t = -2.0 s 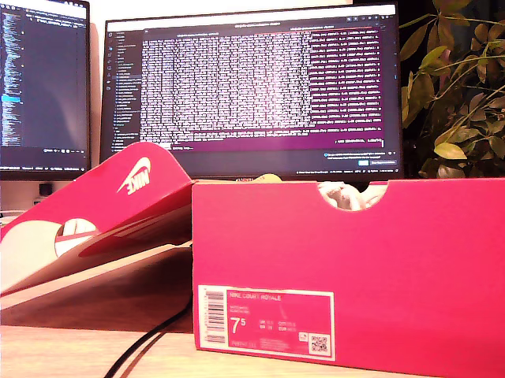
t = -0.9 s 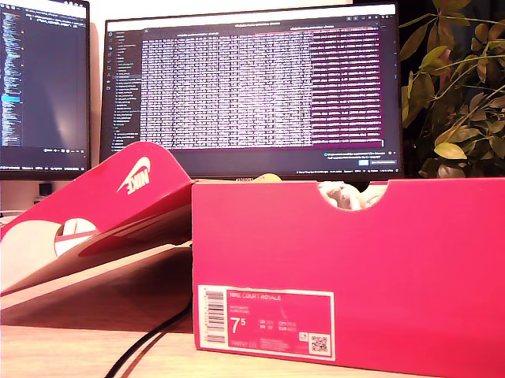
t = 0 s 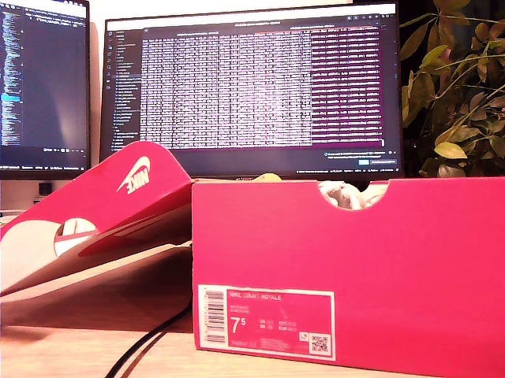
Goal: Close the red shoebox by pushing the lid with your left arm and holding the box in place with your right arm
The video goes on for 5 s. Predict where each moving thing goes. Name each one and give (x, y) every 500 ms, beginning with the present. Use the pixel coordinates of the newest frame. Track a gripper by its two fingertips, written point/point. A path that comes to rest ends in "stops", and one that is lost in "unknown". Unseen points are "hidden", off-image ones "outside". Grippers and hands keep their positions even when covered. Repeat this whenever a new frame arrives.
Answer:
red shoebox: (294, 262) (294, 262) (294, 262) (294, 262) (294, 259) (296, 251) (287, 239) (270, 226) (255, 219) (245, 238) (245, 261)
left gripper: outside (29, 116)/(25, 111) (29, 189)/(24, 186) (19, 229)/(14, 226) (21, 220)/(16, 217) (28, 183)/(22, 180) (40, 137)/(34, 133) (56, 83)/(51, 80) (69, 41)/(65, 38) outside (24, 151)/(18, 149)
right gripper: outside outside outside (460, 225)/(464, 228) (431, 249)/(436, 252) (425, 252)/(430, 256) (414, 253)/(419, 256) (402, 253)/(406, 256) (399, 250)/(403, 253) (425, 239)/(430, 242) (414, 235)/(419, 238)

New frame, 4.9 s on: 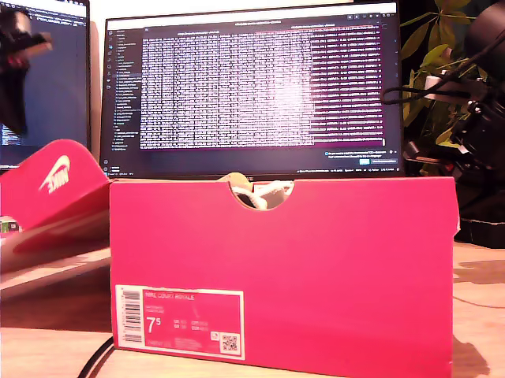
red shoebox: (245, 261) (245, 261) (245, 261) (259, 261) (268, 259) (268, 254) (268, 249) (265, 244) (259, 229) (230, 216) (188, 209)
left gripper: (25, 134)/(20, 132) (19, 217)/(13, 214) (19, 236)/(13, 233) (27, 241)/(21, 238) (38, 222)/(31, 219) (54, 184)/(47, 181) (69, 145)/(63, 143) (89, 138)/(82, 136) (110, 96)/(103, 93) outside outside
right gripper: (413, 235)/(418, 238) (415, 235)/(420, 238) (415, 235)/(420, 238) (420, 257)/(425, 261) (421, 270)/(426, 273) (416, 269)/(421, 272) (412, 269)/(417, 272) (412, 269)/(417, 272) (411, 269)/(416, 272) (390, 266)/(395, 269) (356, 262)/(361, 265)

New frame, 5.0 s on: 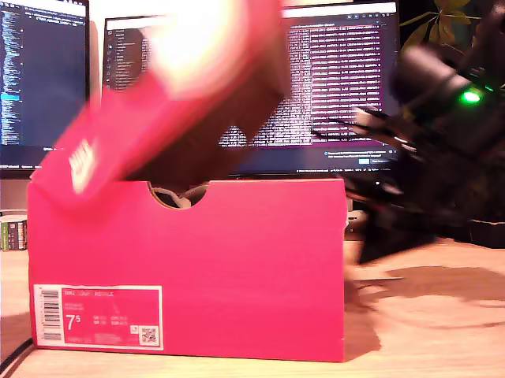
red shoebox: (188, 209) (191, 243) (193, 262) (192, 263) (192, 265) (192, 267) stops
right gripper: (356, 262)/(361, 265) (373, 199)/(377, 202) (357, 157)/(362, 160) (322, 152)/(327, 155) (320, 163)/(324, 165) (317, 174)/(322, 176) (326, 142)/(331, 144) (337, 99)/(342, 101) (396, 24)/(401, 26) outside outside

